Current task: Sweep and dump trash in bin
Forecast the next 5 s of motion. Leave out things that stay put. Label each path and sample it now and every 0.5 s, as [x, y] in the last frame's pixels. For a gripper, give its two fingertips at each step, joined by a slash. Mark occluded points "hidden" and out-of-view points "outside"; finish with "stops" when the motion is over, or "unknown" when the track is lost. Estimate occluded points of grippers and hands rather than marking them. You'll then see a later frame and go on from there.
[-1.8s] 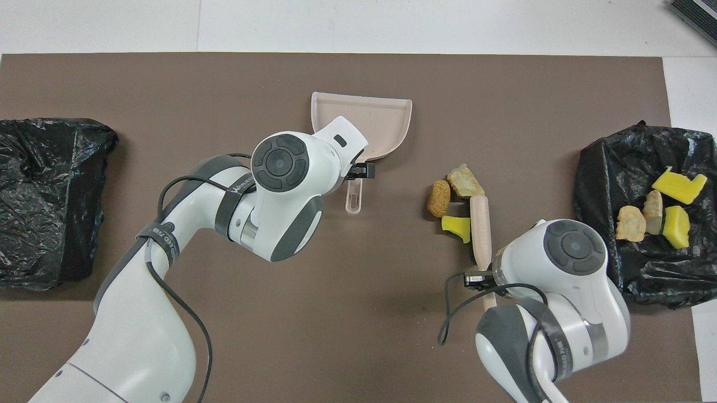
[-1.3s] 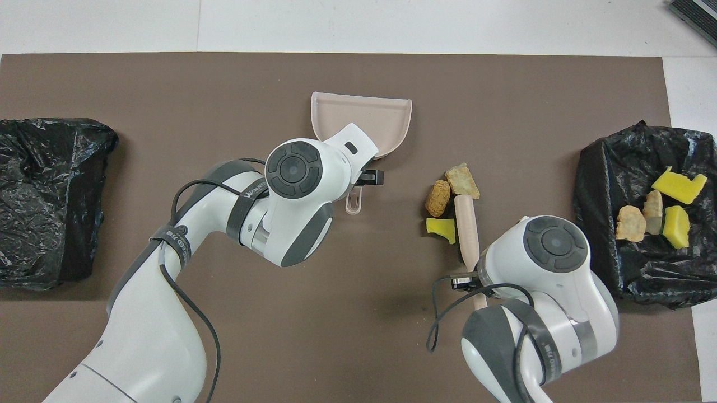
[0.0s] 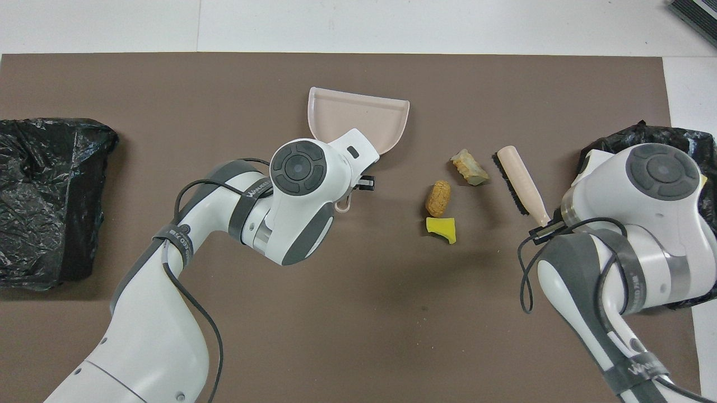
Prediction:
beige dustpan: [356, 132] [322, 130] [311, 137] [309, 170] [307, 207] [309, 214] [309, 214] [309, 214] [309, 214] [308, 214] [263, 180]
beige hand brush: [533, 201] [517, 195] [498, 198] [494, 212] [493, 226] [476, 234] [437, 231] [393, 226] [354, 227] [337, 233] [375, 259]
pale tan food chunk: [469, 168] [467, 169] [456, 172] [438, 179] [419, 188] [416, 189] [402, 186] [363, 182] [321, 184] [308, 193] [272, 157]
brown oval nugget: [438, 198] [438, 198] [436, 199] [429, 206] [421, 214] [419, 216] [404, 215] [361, 215] [320, 221] [302, 225] [263, 193]
yellow sponge piece: [441, 228] [441, 228] [441, 228] [442, 231] [442, 234] [438, 236] [415, 236] [371, 236] [330, 242] [315, 244] [286, 207]
robot's left gripper: [355, 182]/[341, 181] [287, 176]/[275, 168] [219, 192]/[213, 179] [220, 230]/[217, 216] [247, 238]/[244, 224] [251, 240]/[247, 227] [251, 240]/[247, 227] [251, 240]/[247, 227] [251, 241]/[247, 228] [238, 233]/[232, 221] [198, 215]/[190, 204]
robot's right gripper: [557, 229]/[545, 234] [537, 215]/[527, 221] [492, 230]/[482, 237] [489, 235]/[479, 241] [509, 252]/[496, 253] [484, 263]/[472, 264] [442, 257]/[430, 259] [400, 251]/[389, 253] [346, 263]/[334, 266] [407, 280]/[395, 285] [394, 299]/[381, 301]

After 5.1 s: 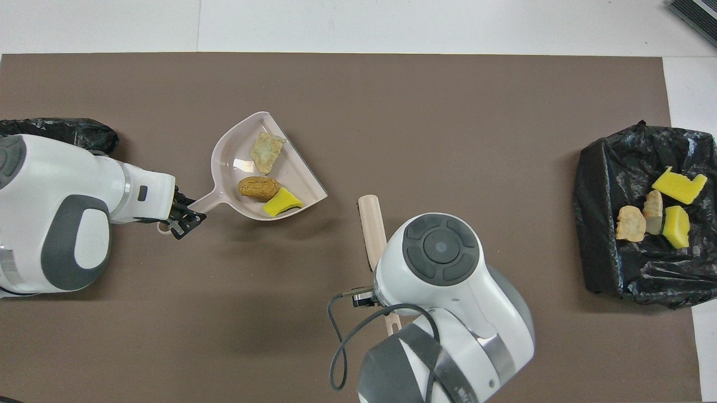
beige dustpan: [255, 175] [203, 169] [73, 183] [15, 191] [2, 206] hidden hidden [5, 105] [17, 107] [49, 101] [176, 116]
beige hand brush: [381, 263] [360, 295] [346, 329] stops
pale tan food chunk: [267, 151] [214, 147] [90, 160] [17, 162] [4, 172] [10, 187] [9, 198] stops
brown oval nugget: [258, 188] [205, 184] [95, 200] hidden hidden [2, 221] [4, 232] [2, 229] stops
yellow sponge piece: [282, 201] [232, 199] [99, 217] [20, 219] [2, 237] [4, 245] [3, 255] [0, 245] hidden hidden hidden
robot's left gripper: [189, 214]/[181, 203] [89, 219]/[81, 207] outside outside outside outside outside outside outside [4, 138]/outside [181, 184]/[165, 176]
robot's right gripper: [389, 305]/[376, 307] [362, 343]/[349, 344] [357, 359]/[343, 361] [381, 336]/[337, 338] [428, 281]/[376, 292] [520, 218]/[466, 237] [589, 197]/[531, 212] [664, 192]/[602, 192] [679, 189]/[616, 190] [682, 190]/[617, 193] [667, 202]/[606, 203]

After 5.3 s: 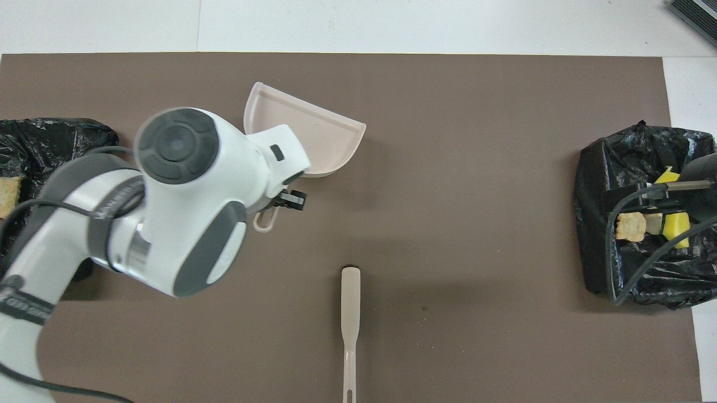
beige dustpan: [300, 138] [349, 145] [369, 152] stops
robot's left gripper: [284, 199]/[269, 194] [347, 199]/[333, 197] [366, 207]/[352, 205] [366, 200]/[331, 199] [304, 177]/[259, 180] [206, 170]/[156, 170] [135, 175]/[79, 172] [78, 199]/[9, 195] [73, 218]/[3, 212] stops
robot's right gripper: [665, 206]/[604, 207] [667, 206]/[606, 207] [669, 202]/[608, 202] [665, 194]/[602, 197] [675, 179]/[610, 183] [684, 185]/[621, 180] [682, 192]/[619, 188] stops

